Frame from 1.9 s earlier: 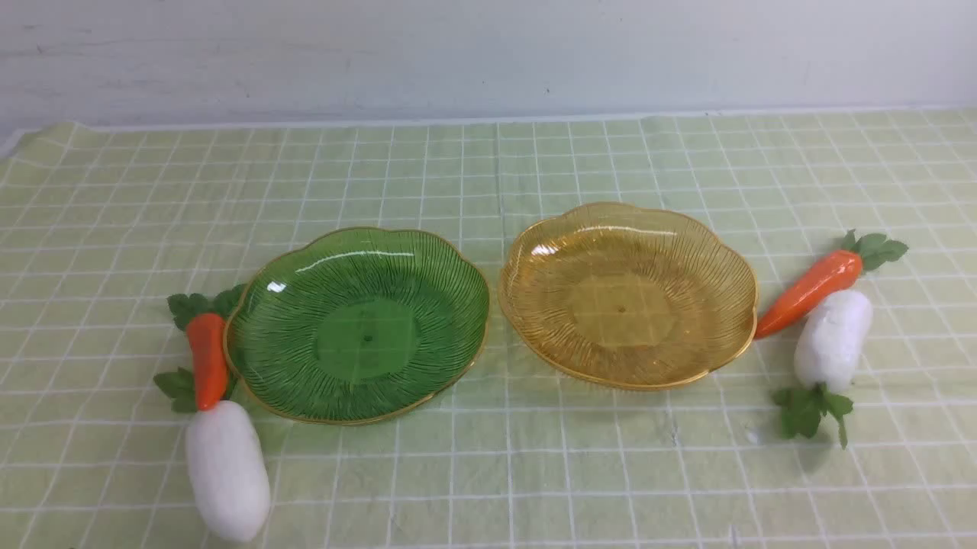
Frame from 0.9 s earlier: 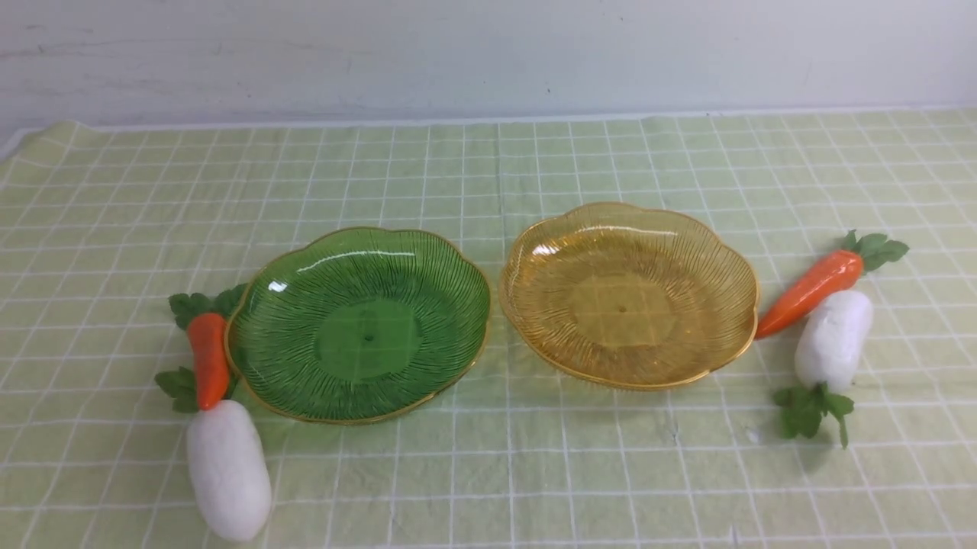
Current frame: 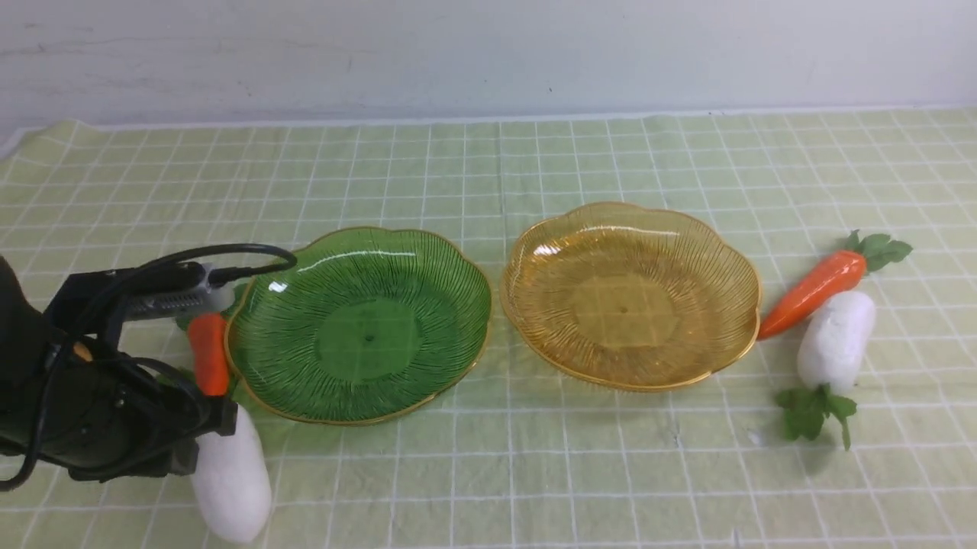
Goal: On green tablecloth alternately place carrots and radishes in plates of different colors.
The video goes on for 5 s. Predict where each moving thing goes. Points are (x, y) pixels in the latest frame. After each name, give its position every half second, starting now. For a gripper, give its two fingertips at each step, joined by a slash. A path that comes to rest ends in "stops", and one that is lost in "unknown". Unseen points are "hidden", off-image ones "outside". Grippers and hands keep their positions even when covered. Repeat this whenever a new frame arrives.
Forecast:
white radish: (223, 462) (219, 468) (167, 456) (212, 320) (305, 303) (332, 335) (333, 343) stops
white radish: (827, 358) (827, 358) (827, 358) (827, 358) (859, 362) (668, 276) (478, 272) (434, 309) (425, 342) stops
orange carrot: (208, 345) (210, 348) (217, 353) (218, 354) (216, 354) (215, 354) (215, 354) (215, 354) (215, 354) (191, 343) (147, 274)
robot's left gripper: (172, 465)/(187, 464) (177, 462)/(256, 453) (137, 493)/(202, 484) (158, 318)/(223, 311) (302, 306)/(349, 310) (290, 296)/(359, 299) (160, 317)/(160, 317) (140, 323)/(168, 314) (160, 342)/(218, 315) (183, 354)/(213, 338) (134, 181)/(167, 167)
robot's right gripper: outside outside (969, 365)/(971, 365) (844, 312)/(914, 320) (818, 360)/(879, 366) (662, 257)/(718, 265) (420, 277)/(468, 283) (404, 287)/(465, 292) (418, 176)/(471, 176) (454, 160)/(509, 154) (721, 43)/(785, 37)

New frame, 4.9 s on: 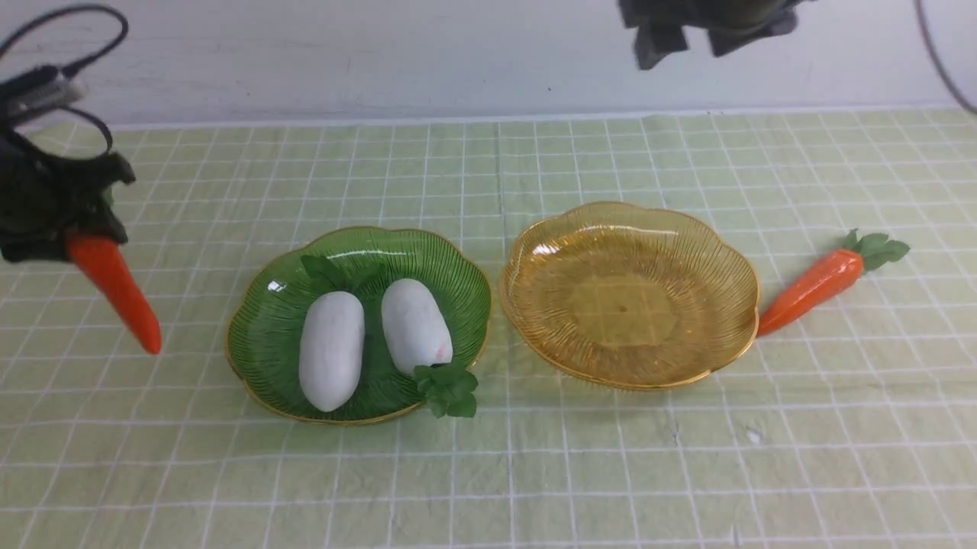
orange carrot: (105, 271) (311, 283) (517, 294) (639, 300) stops
orange carrot: (826, 281) (826, 282) (827, 283) (830, 242) (701, 225) (600, 272) (592, 291) stops
robot's left gripper: (85, 252)/(120, 237) (496, 135)/(526, 127) (565, 239)/(613, 232) (523, 190)/(532, 190) (388, 105)/(388, 105) (329, 163)/(329, 163) (261, 210)/(261, 210) (269, 267)/(269, 267) (162, 301)/(162, 301) (75, 364)/(75, 364) (74, 387)/(74, 387)
robot's right gripper: (644, 60)/(707, 49) (842, 142)/(900, 159) (800, 263)/(851, 283) (802, 287)/(830, 297) (672, 177)/(699, 184) (583, 258)/(638, 262) outside outside outside outside outside

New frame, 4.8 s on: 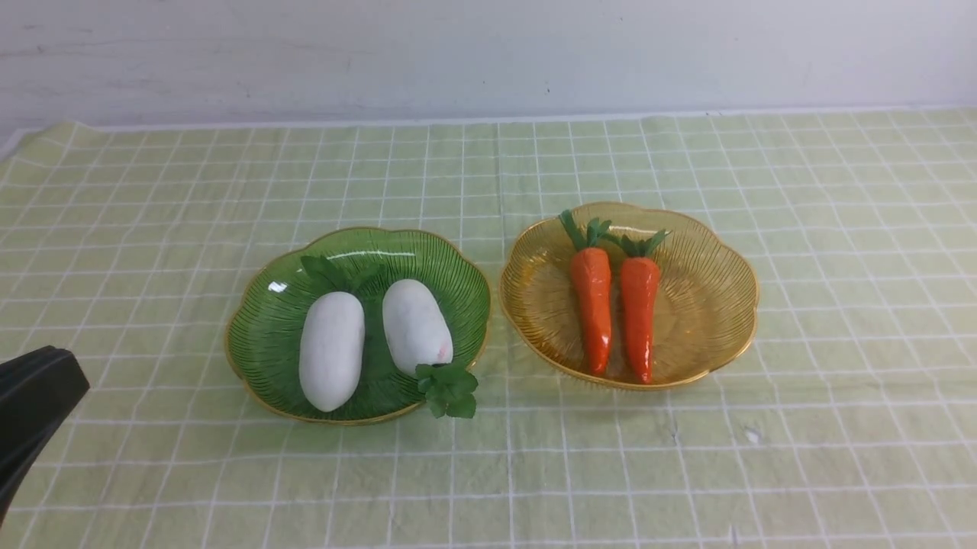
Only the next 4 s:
robot's left gripper: (72, 365)/(72, 365) (50, 460)/(50, 460) outside stops

